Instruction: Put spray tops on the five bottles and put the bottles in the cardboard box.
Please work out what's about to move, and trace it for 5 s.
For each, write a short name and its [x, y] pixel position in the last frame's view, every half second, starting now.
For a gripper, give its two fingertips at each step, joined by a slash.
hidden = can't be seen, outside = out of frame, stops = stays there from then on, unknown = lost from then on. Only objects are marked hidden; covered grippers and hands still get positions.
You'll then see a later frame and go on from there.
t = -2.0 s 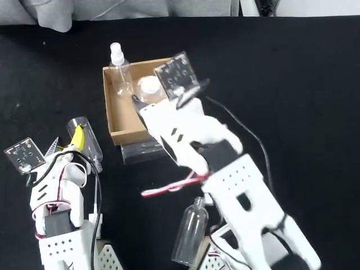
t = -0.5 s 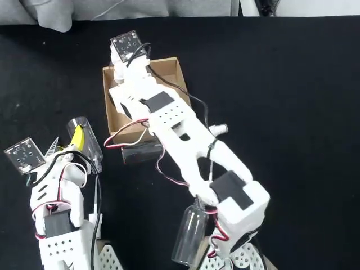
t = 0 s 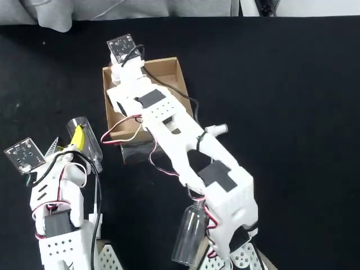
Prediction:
right gripper: [116, 92]/[140, 84] [114, 91]/[138, 84] [113, 93]/[137, 85] [113, 95]/[138, 86] [114, 97]/[140, 87] [115, 100]/[142, 89] [116, 103]/[144, 92] [117, 102]/[145, 91] [118, 101]/[145, 90] [127, 105]/[153, 92] [140, 125]/[166, 111]

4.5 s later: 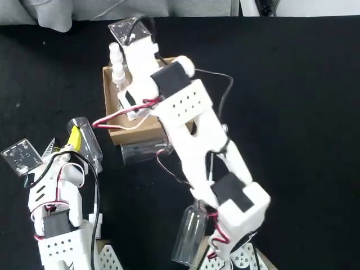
clear plastic bottle: [190, 232] [190, 232] [190, 232] [190, 232] [190, 232] [190, 232] [190, 232] [188, 234] [183, 235] [176, 230] [177, 207]
right gripper: [127, 105]/[153, 92] [140, 125]/[166, 111] [153, 144]/[178, 129] [165, 165]/[190, 150] [177, 187]/[200, 173] [178, 205]/[202, 192] [176, 216]/[200, 202] [173, 219]/[196, 205] [167, 218]/[187, 205] [158, 211]/[175, 200] [156, 195]/[171, 182]

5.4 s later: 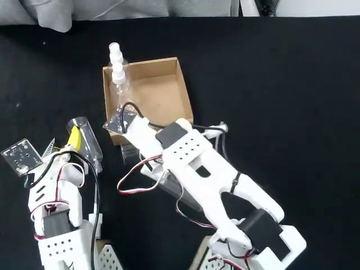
clear plastic bottle: [178, 190] [178, 187] [177, 184] stops
right gripper: [155, 182]/[168, 167] [156, 183]/[168, 166] [157, 183]/[169, 166] [158, 184]/[170, 166] [159, 185]/[172, 167] [161, 188]/[175, 167] [162, 188]/[177, 168] [164, 188]/[178, 169] stops

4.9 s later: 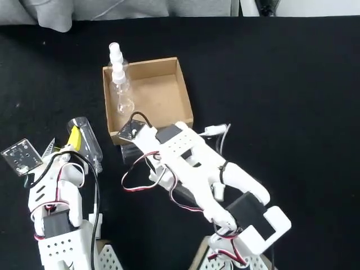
clear plastic bottle: [175, 182] [178, 183] [192, 171] [220, 146] [231, 138] [228, 137] [210, 140] [204, 137] [229, 127] [250, 125] [266, 127]
left gripper: [75, 125]/[55, 138] [75, 125]/[55, 138] [75, 125]/[55, 138] [75, 125]/[55, 138] [72, 126]/[52, 139] [62, 128]/[43, 142] [59, 128]/[40, 143] [62, 130]/[42, 144] [68, 133]/[47, 145] [103, 134]/[80, 139] [141, 148]/[118, 142]
right gripper: [166, 187]/[181, 171] [163, 183]/[178, 167] [176, 169]/[195, 155] [205, 146]/[230, 137] [217, 139]/[242, 133] [214, 139]/[239, 133] [196, 143]/[221, 134] [190, 143]/[216, 135] [215, 133]/[244, 131] [234, 130]/[264, 131] [247, 130]/[277, 136]

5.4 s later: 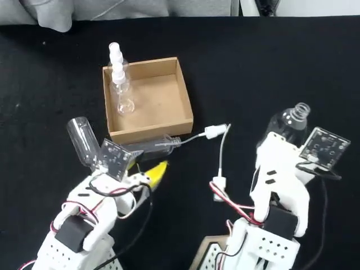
clear plastic bottle: [286, 129] [301, 130] stops
white spray top with tube: [220, 168] [220, 168] [220, 168] [220, 168] [222, 168] [227, 169] [233, 173] [232, 172] [229, 173] [227, 156] [226, 143]
left gripper: [167, 162]/[143, 151] [180, 167]/[157, 155] [196, 175]/[176, 161] [212, 183]/[195, 167] [223, 189]/[208, 173] [226, 192]/[211, 178] [223, 196]/[210, 183] [220, 197]/[213, 189] [218, 197]/[211, 189] [215, 183]/[209, 175] [217, 175]/[208, 168]
right gripper: [265, 132]/[294, 143] [276, 134]/[304, 148] stops

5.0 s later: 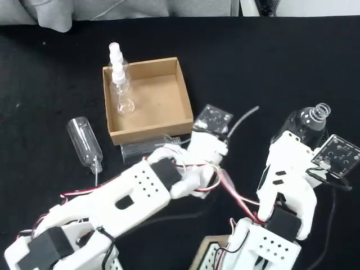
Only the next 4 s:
white spray top with tube: [226, 143] [217, 132] [188, 109] [138, 92] [76, 98] hidden hidden hidden [62, 173]
left gripper: [217, 175]/[208, 168] [214, 165]/[204, 159] [193, 139]/[181, 136] [154, 121]/[142, 122] [98, 118]/[86, 125] [83, 130]/[73, 136] [69, 143]/[59, 146] [56, 159]/[49, 163] [52, 164]/[47, 172]

